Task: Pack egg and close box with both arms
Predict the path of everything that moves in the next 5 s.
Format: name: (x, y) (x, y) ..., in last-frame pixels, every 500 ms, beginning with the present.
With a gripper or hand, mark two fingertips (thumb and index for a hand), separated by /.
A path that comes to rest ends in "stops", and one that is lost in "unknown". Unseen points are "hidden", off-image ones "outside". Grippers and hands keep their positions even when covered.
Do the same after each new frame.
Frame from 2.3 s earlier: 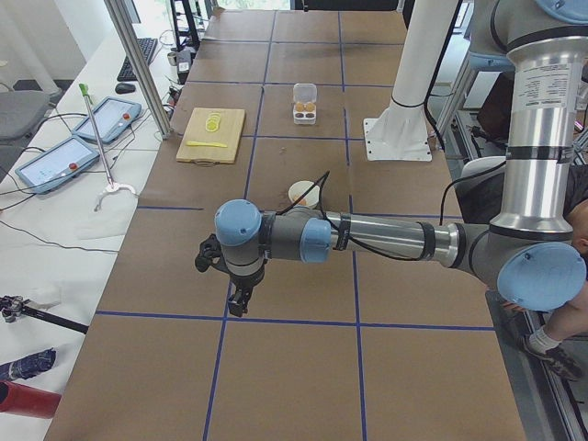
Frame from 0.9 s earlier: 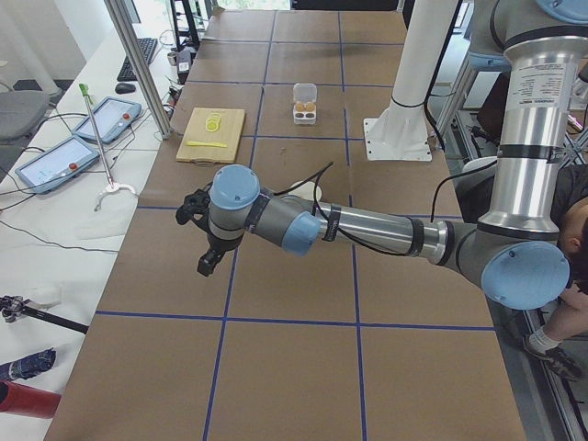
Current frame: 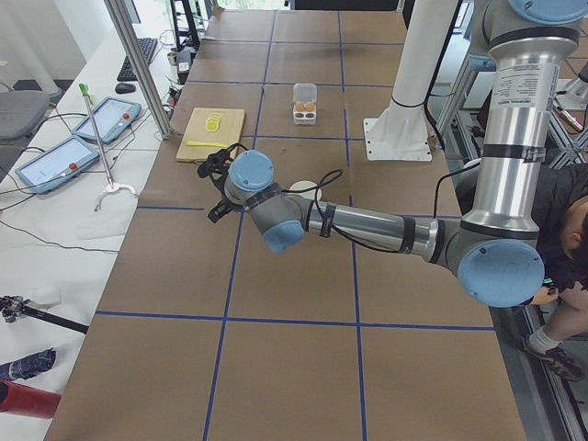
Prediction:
hand on the left: (555, 291)/(557, 297) (559, 306)/(559, 319) (564, 321)/(560, 342) (565, 323)/(562, 344) (567, 325)/(564, 346) (567, 327)/(565, 347) (564, 326)/(562, 346) stops
robot's left gripper: (218, 215)/(242, 195) (246, 191)/(263, 172) (273, 187)/(287, 169) (287, 192)/(298, 179) (294, 196)/(304, 183) (296, 198)/(306, 186) stops

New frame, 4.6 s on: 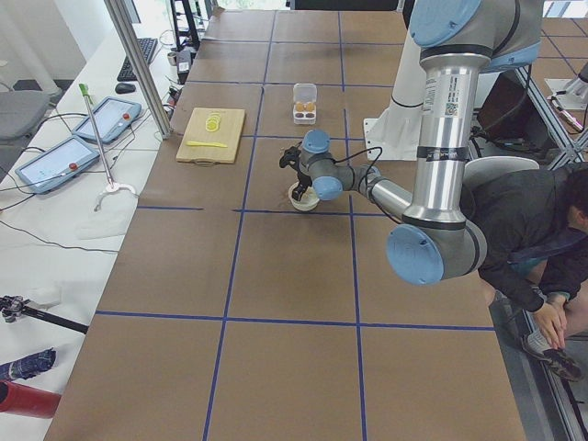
robot's left gripper: (298, 199)/(309, 186) (298, 199)/(308, 186) (297, 198)/(307, 186) (298, 197)/(306, 187) (298, 197)/(306, 188) (297, 197)/(306, 187) (296, 199)/(304, 189) (294, 200)/(304, 188) (289, 200)/(297, 188) stops

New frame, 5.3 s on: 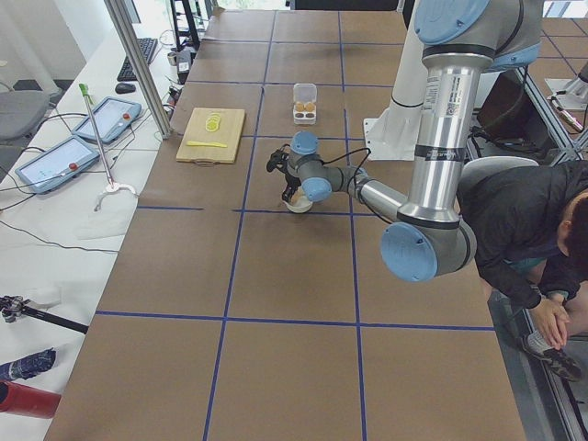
brown egg: (296, 198) (295, 199) (294, 200) (294, 200) (294, 200) (293, 200) (293, 200) (292, 200) (290, 197) (287, 186) (285, 176)
robot's left gripper: (288, 200)/(295, 190) (288, 201)/(295, 190) (288, 200)/(294, 191) (288, 200)/(294, 191) (288, 202)/(295, 192) (288, 203)/(296, 191) (288, 202)/(295, 191) (288, 202)/(295, 191) (288, 202)/(295, 192) (288, 197)/(295, 187) (286, 184)/(294, 173)

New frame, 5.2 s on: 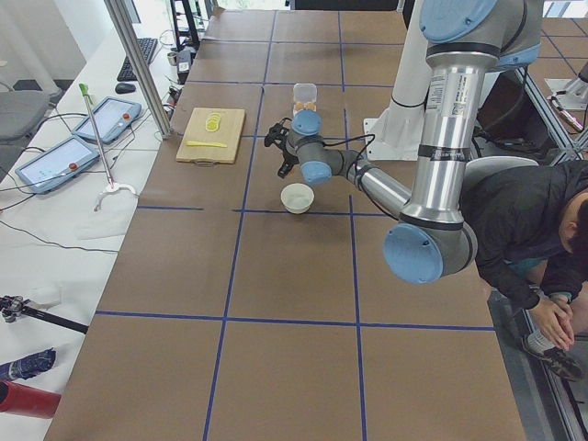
brown egg: (284, 173) (279, 137) (286, 116) (294, 108) (301, 101) (303, 105) (305, 110) (308, 111) stops
robot's left gripper: (283, 175)/(291, 164) (276, 137)/(283, 126) (286, 114)/(291, 101) (297, 106)/(300, 93) (304, 103)/(305, 90) (306, 109)/(306, 96) (306, 112)/(306, 99) (308, 112)/(308, 99) stops

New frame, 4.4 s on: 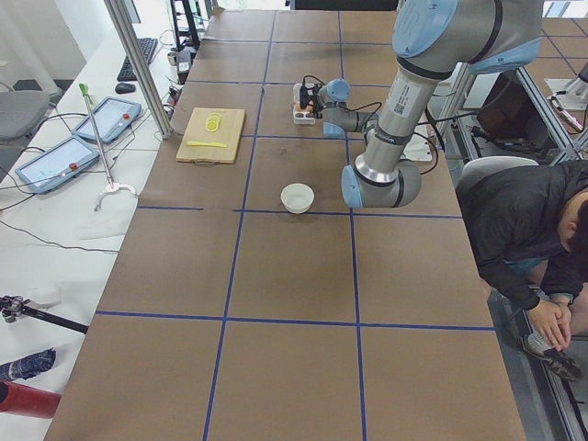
robot's left gripper: (312, 111)/(312, 99) (312, 111)/(312, 98) (312, 112)/(312, 97) (312, 114)/(314, 94) (293, 131)/(298, 112) (253, 172)/(266, 154) (227, 226)/(244, 206) (230, 295)/(239, 266) (233, 302)/(242, 272) (235, 298)/(244, 268) (235, 297)/(244, 267)
robot's right gripper: (287, 6)/outside (287, 6)/outside (287, 6)/outside (287, 6)/outside (288, 6)/outside (288, 10)/(286, 4) (296, 29)/(295, 23) (306, 52)/(306, 46) (314, 69)/(314, 61) (313, 93)/(313, 83) (309, 97)/(310, 87)

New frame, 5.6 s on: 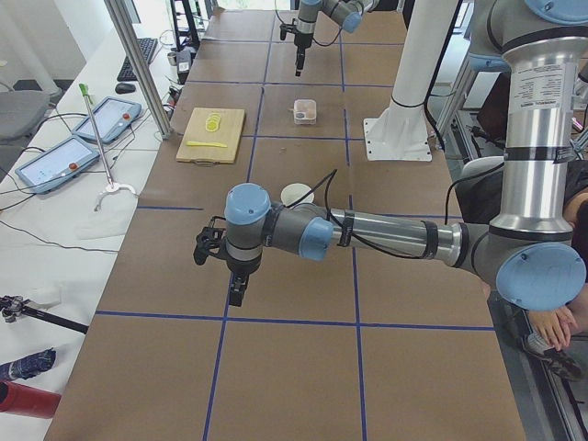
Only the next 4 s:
robot's left gripper: (238, 302)/(246, 272) (241, 307)/(249, 276) (255, 312)/(264, 281) (262, 319)/(269, 287) (260, 317)/(268, 285) stops
robot's right gripper: (297, 75)/(297, 65) (288, 43)/(286, 34) (293, 16)/(289, 7) (303, 9)/(300, 0) (304, 8)/outside (305, 10)/(303, 2) stops

